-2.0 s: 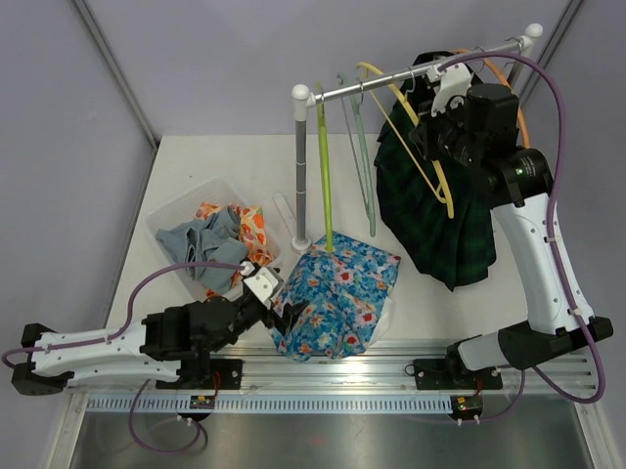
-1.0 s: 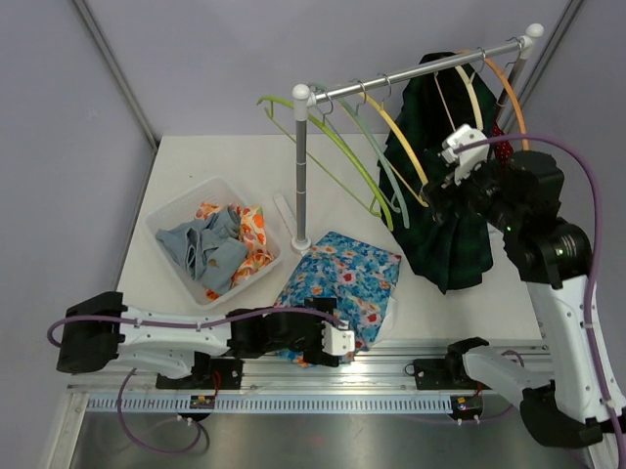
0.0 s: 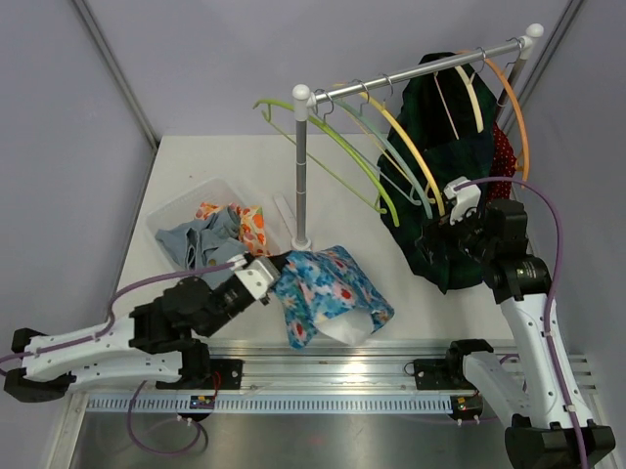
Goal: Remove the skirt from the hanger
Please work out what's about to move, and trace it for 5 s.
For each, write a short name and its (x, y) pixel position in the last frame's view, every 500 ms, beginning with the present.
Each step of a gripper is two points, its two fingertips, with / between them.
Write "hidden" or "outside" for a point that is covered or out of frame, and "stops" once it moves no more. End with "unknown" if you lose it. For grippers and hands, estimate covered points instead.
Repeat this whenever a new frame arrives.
blue floral skirt: (330, 295) (239, 243) (218, 210) (212, 211) (206, 214) stops
yellow hanger: (394, 147) (382, 145) (393, 145) (389, 140) (393, 139) (391, 140) (393, 136) (391, 140) stops
pale teal hanger: (373, 153) (364, 154) (367, 153) (365, 151) (365, 148) (361, 147) (364, 148) stops
robot's left gripper: (295, 253)/(295, 253) (200, 170)/(200, 170) (166, 176)/(166, 176) (212, 217)/(212, 217) (211, 226)/(224, 227) (183, 198)/(219, 197) (201, 222)/(234, 228) (207, 224)/(240, 233) stops
robot's right gripper: (417, 241)/(448, 226) (420, 239)/(452, 226) (422, 237)/(454, 226) (422, 237)/(455, 225) (423, 237)/(456, 225) (433, 227)/(467, 209) (462, 170)/(493, 158) (458, 105)/(475, 103) (470, 99)/(488, 96) (468, 108)/(471, 107) (467, 107)/(471, 107)

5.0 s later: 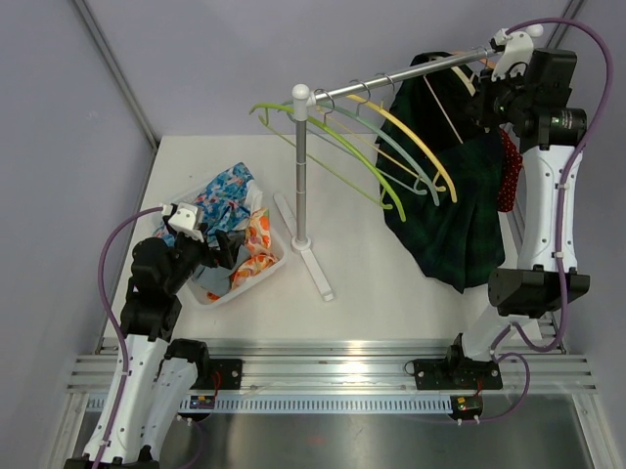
dark green plaid skirt: (445, 175) (444, 191) (443, 244) (442, 280) (427, 289) (418, 293) (411, 294) (401, 295) (404, 295) (410, 291) (411, 289)
cream hanger: (460, 111) (462, 134) (459, 193) (444, 251) (420, 278) (409, 277) (400, 270) (377, 256) (383, 251) (380, 263) (376, 279)
robot's left gripper: (209, 224)/(242, 235) (207, 225)/(241, 233) (232, 225)/(260, 240) (280, 246)/(302, 267) (325, 276)/(350, 296) (349, 274)/(353, 275) (312, 249)/(313, 249) (288, 256)/(288, 256) (271, 248)/(294, 260) (287, 244)/(304, 280) (340, 259)/(344, 292)
robot's right gripper: (467, 107)/(471, 106) (472, 107)/(475, 106) (479, 181)/(483, 179) (461, 259)/(464, 257) (437, 281)/(438, 277) (429, 281)/(430, 277) (429, 273)/(430, 270) (423, 264)/(424, 260) (425, 262)/(426, 259) (423, 264)/(423, 260) (405, 283)/(404, 279)

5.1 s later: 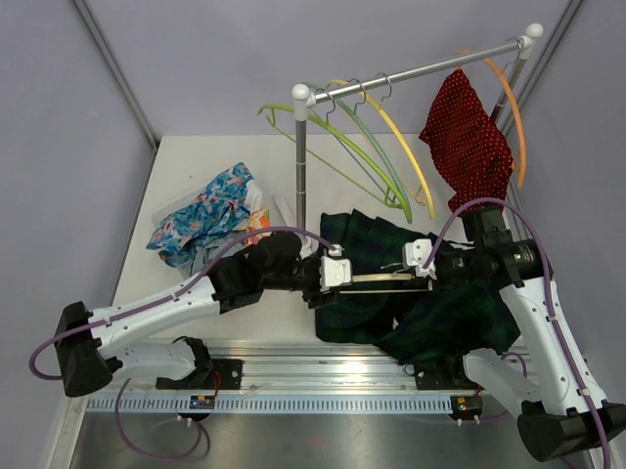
dark green plaid skirt: (411, 289) (400, 287) (389, 285) stops
cream hanger: (375, 282) (347, 279) (320, 275) (314, 270) (305, 266) (322, 273) (355, 280) (366, 270) (378, 236) (422, 178) (475, 166)
robot's left gripper: (345, 269)/(347, 296) (338, 276)/(338, 280) (295, 280)/(296, 283) (269, 284)/(271, 287) (239, 279)/(241, 282) (271, 281)/(273, 285) (314, 278)/(314, 282) (319, 271)/(320, 274) (275, 216)/(297, 261) (211, 211)/(249, 244) (247, 223)/(280, 256)
robot's right gripper: (404, 282)/(404, 278) (400, 283)/(402, 260) (406, 276)/(422, 249) (417, 267)/(437, 245) (419, 278)/(432, 254) (417, 283)/(423, 248) (402, 285)/(400, 251) (398, 278)/(397, 274) (412, 261)/(413, 257) (483, 217)/(487, 213) (525, 221)/(530, 219)

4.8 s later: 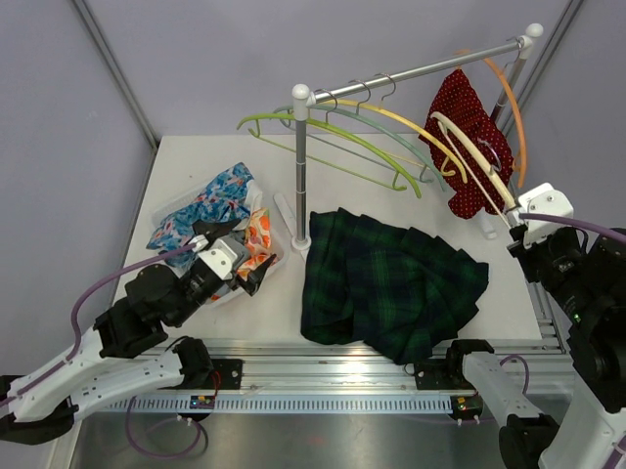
dark green plaid skirt: (390, 282) (390, 282) (390, 282) (390, 282) (390, 282) (387, 284) (354, 292) (291, 260) (220, 216) (199, 192) (151, 186)
yellow hanger: (393, 138) (393, 138) (393, 138) (389, 141) (380, 144) (382, 146) (383, 147) (383, 147) (380, 146) (386, 149) (380, 148)
cream hanger: (476, 173) (473, 152) (456, 139) (440, 141) (410, 135) (411, 140) stops
lime green hanger: (331, 152) (331, 154) (332, 156) (334, 159) (335, 159) (332, 160) (333, 163) stops
pale teal hanger: (363, 148) (362, 148) (363, 149) (364, 150) (362, 151) (364, 153) (361, 154) (361, 155) (362, 155) (358, 156) (355, 158)
robot's left gripper: (243, 221)/(276, 253) (267, 239)/(292, 276) (281, 260)/(298, 299) (312, 269)/(321, 308) (369, 292)/(366, 330) (382, 311)/(382, 325) (362, 284)/(362, 284) (255, 206)/(255, 207) (144, 143)/(145, 143) (108, 106)/(109, 106) (70, 99)/(71, 99)
robot's right gripper: (518, 227)/(523, 225) (503, 173)/(507, 170) (460, 136)/(463, 133) (445, 151)/(447, 148) (442, 172)/(473, 145) (436, 215)/(469, 192) (470, 197)/(515, 188) (485, 191)/(532, 191) (484, 191)/(529, 192) stops

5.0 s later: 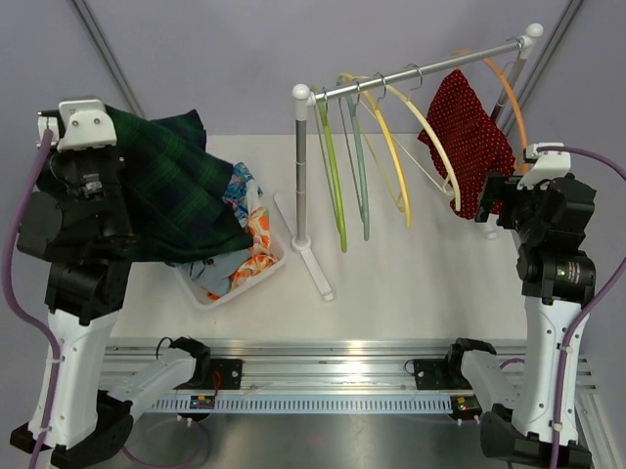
dark green plaid skirt: (147, 186) (226, 224) (222, 235) stops
red polka-dot skirt: (468, 144) (468, 144) (468, 144) (468, 144) (468, 144) (468, 144) (468, 144) (468, 144) (469, 145) (464, 169) (455, 205)
orange hanger: (494, 115) (494, 115) (494, 115) (494, 115) (494, 115) (494, 115) (494, 115) (494, 115) (496, 116) (489, 137) (476, 171)
robot's left gripper: (77, 104)/(78, 104) (221, 158)/(222, 158) (217, 215)/(218, 214) (229, 236)/(229, 235) (203, 227)/(227, 213) (194, 214)/(227, 209) (210, 227)/(242, 235) (210, 226)/(242, 236) (210, 226)/(242, 235) (212, 224)/(243, 233) (259, 237)/(285, 261)
robot's right gripper: (482, 195)/(527, 196) (482, 197)/(527, 198) (481, 199)/(526, 200) (480, 200)/(525, 200) (484, 180)/(532, 174) (486, 154)/(535, 147) (515, 106)/(556, 101) (506, 113)/(526, 112) (500, 118)/(502, 117) (503, 109)/(506, 109) (478, 177)/(481, 176)

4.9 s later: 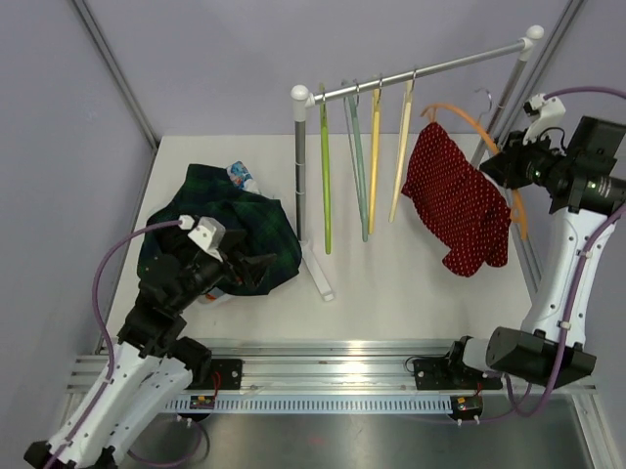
red polka-dot skirt: (458, 199) (438, 244) (431, 247) (429, 247) (442, 260) (415, 254) (377, 281) (373, 285) stops
orange hanger: (478, 165) (459, 212) (451, 220) (448, 222) (468, 228) (483, 219) (476, 208) (490, 155) (467, 141) (449, 136) (432, 140)
robot's left gripper: (248, 232)/(276, 254) (338, 276)/(362, 310) (424, 283)/(449, 314) (443, 288)/(443, 288) (418, 279)/(418, 279) (350, 266)/(350, 266) (341, 265)/(341, 265) (342, 267)/(364, 301) (318, 279)/(337, 315) (323, 282)/(336, 320) (366, 288)/(369, 324)
robot's right gripper: (482, 166)/(485, 165) (462, 212)/(465, 212) (456, 222)/(459, 222) (453, 225)/(455, 225) (470, 227)/(473, 227) (482, 218)/(485, 218) (477, 213)/(480, 212) (492, 161)/(496, 161) (462, 131)/(465, 130) (440, 136)/(443, 135) (452, 177)/(494, 161)

